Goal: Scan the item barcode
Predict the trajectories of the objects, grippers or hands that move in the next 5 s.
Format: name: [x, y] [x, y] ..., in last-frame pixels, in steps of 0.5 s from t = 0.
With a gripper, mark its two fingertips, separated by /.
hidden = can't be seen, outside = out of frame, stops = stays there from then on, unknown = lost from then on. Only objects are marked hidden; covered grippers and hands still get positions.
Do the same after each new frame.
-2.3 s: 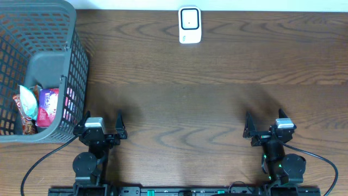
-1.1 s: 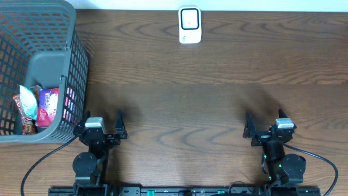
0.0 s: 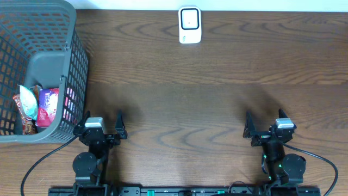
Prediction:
robot's left gripper: [91, 111]/[120, 111] [91, 111]/[120, 111] [113, 105]/[140, 118] [106, 94]/[137, 110] [110, 53]/[139, 67] [60, 33]/[93, 29] [30, 33]/[59, 19] outside/[23, 40] [18, 87]/[42, 69] [46, 99]/[67, 81] [58, 107]/[69, 97]

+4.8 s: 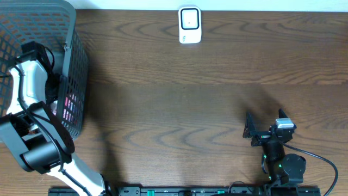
red and purple packet: [53, 107] [54, 108] [48, 99] [36, 61] [61, 32] [145, 32] [183, 60] [186, 94] [190, 94] stops
robot's left gripper: [53, 109]/[72, 92] [62, 102]/[63, 101] [55, 95]/[56, 93] [15, 45]/[16, 43] [52, 17]/[54, 16] [149, 31]/[151, 31] [191, 69]/[193, 69] [187, 84]/[195, 86] [169, 50]/[197, 54] [78, 26]/[110, 16] [6, 45]/[31, 19]

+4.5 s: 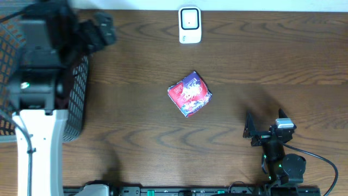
teal wrapped packet: hidden hidden hidden [51, 103] [51, 103] [51, 103] [51, 103] [51, 103] hidden [29, 50] [58, 25]
robot's left gripper: [78, 26]/[110, 16] [6, 45]/[31, 19] outside/[19, 39] [1, 79]/[23, 54] [36, 94]/[55, 74] [50, 107]/[70, 91] [46, 107]/[68, 93] [53, 109]/[65, 102] [57, 104]/[58, 103] [22, 54]/[24, 52] [79, 16]/[81, 15]

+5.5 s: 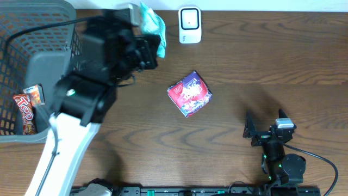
red and purple packet: [190, 94] [190, 94] [190, 94] [190, 94] [190, 94] [201, 93] [209, 92] stops
teal wrapped packet: [152, 30] [149, 66] [151, 81] [153, 89] [156, 97] [177, 88] [171, 76] [158, 73] stops
robot's left gripper: [156, 38]/[159, 38] [146, 71]/[149, 71] [141, 92]/[143, 92] [139, 97]/[141, 97] [154, 98]/[156, 97] [180, 89]/[181, 89] [167, 86]/[169, 85] [160, 76]/[175, 73] [139, 47]/[153, 44] [39, 25]/[60, 10] [3, 73]/[24, 48]

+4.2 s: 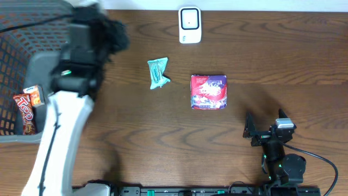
small orange box: [34, 96] [34, 96] [34, 96] [34, 96] [35, 96] [36, 96] [38, 97] [34, 67] [52, 25] [110, 52] [153, 94]
robot's left gripper: [105, 26]/[119, 21] [11, 51]/[33, 29] [6, 91]/[25, 68] [24, 104]/[45, 86] [28, 97]/[49, 85] [36, 98]/[54, 89] [41, 95]/[42, 94] [42, 70]/[43, 70] [35, 21]/[35, 20] [112, 14]/[113, 14] [135, 42]/[136, 42]

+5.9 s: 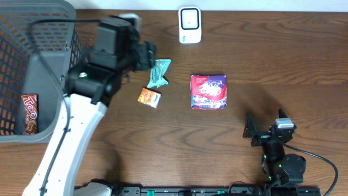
red-brown Top candy bar: [30, 114] hidden [30, 114] [30, 114] hidden hidden hidden [33, 114] [33, 114] [34, 113] [37, 111]
robot's left gripper: [131, 46]/[153, 45] [38, 48]/[65, 34] [4, 80]/[26, 60] [13, 103]/[33, 87] [26, 111]/[47, 99] [29, 114]/[49, 102] [48, 108]/[48, 107] [34, 99]/[53, 89] [26, 108]/[47, 98] [27, 115]/[44, 104] [43, 110]/[44, 109]

